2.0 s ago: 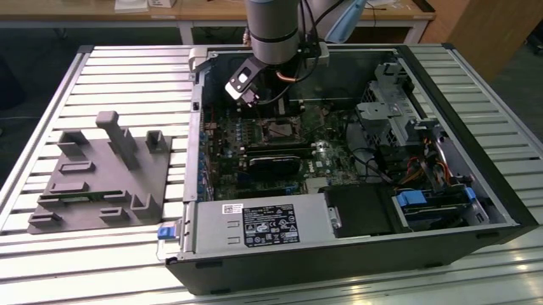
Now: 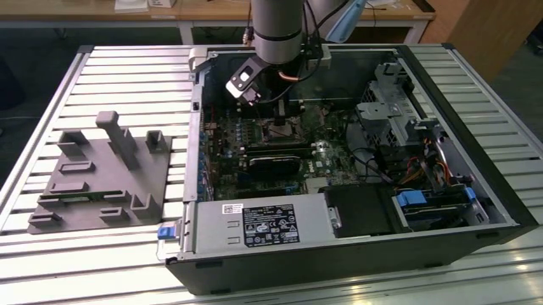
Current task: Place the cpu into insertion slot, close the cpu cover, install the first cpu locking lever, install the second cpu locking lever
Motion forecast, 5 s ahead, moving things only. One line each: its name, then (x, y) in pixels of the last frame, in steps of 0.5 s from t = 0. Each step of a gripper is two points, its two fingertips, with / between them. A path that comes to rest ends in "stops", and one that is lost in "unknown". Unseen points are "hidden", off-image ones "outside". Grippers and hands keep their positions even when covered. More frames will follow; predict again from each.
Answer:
gripper: (280, 128)/(280, 128) (280, 128)/(280, 128) (280, 126)/(280, 126) (280, 123)/(280, 123) (281, 119)/(281, 119) (281, 117)/(281, 117) stops

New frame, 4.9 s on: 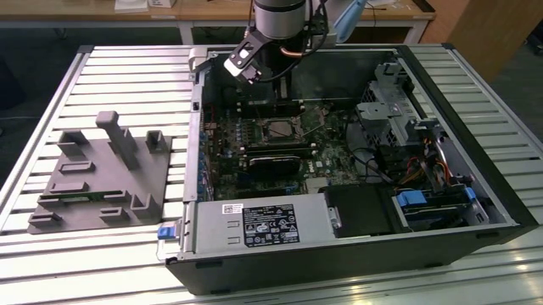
gripper: (281, 115)/(281, 115) (283, 115)/(283, 114) (286, 114)/(286, 114) (289, 114)/(289, 114) (292, 114)/(292, 114) (296, 114)/(296, 114) (300, 114)/(300, 114) (303, 114)/(303, 113) (307, 113)/(307, 113) (310, 113)/(310, 113) (313, 113)/(313, 113)

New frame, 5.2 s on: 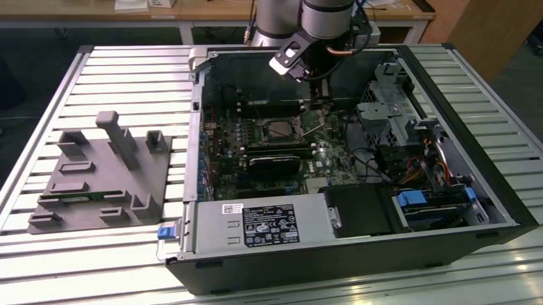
gripper: (314, 113)/(314, 113) (316, 113)/(316, 113) (319, 113)/(319, 113) (324, 112)/(324, 112) (328, 112)/(328, 112) (330, 113)/(330, 113) (331, 114)/(331, 114) (330, 116)/(330, 116) (329, 119)/(329, 119) stops

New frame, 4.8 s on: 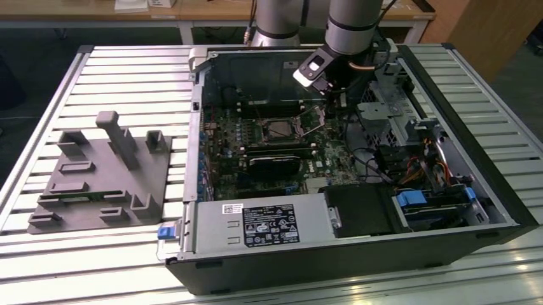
gripper: (328, 121)/(328, 121) (327, 121)/(327, 121) (325, 121)/(325, 121) (325, 121)/(325, 121) (325, 120)/(325, 120) (325, 120)/(325, 120) (322, 120)/(322, 120) (320, 120)/(320, 120) (320, 120)/(320, 120) (317, 120)/(317, 120) (312, 121)/(312, 121)

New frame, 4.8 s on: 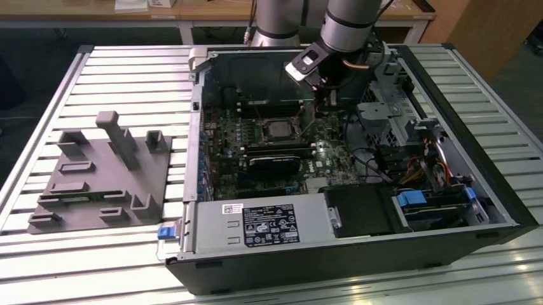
metal cpu socket cover: (305, 118) (303, 118) (301, 117) (298, 117) (296, 117) (291, 118) (287, 120) (283, 123) (281, 126) stops
gripper: (315, 121)/(315, 120) (309, 121)/(309, 121) (302, 121)/(302, 121) (299, 122)/(299, 121) (297, 122)/(297, 121) (292, 122)/(292, 122) (288, 125)/(288, 125) (284, 128)/(284, 127) stops

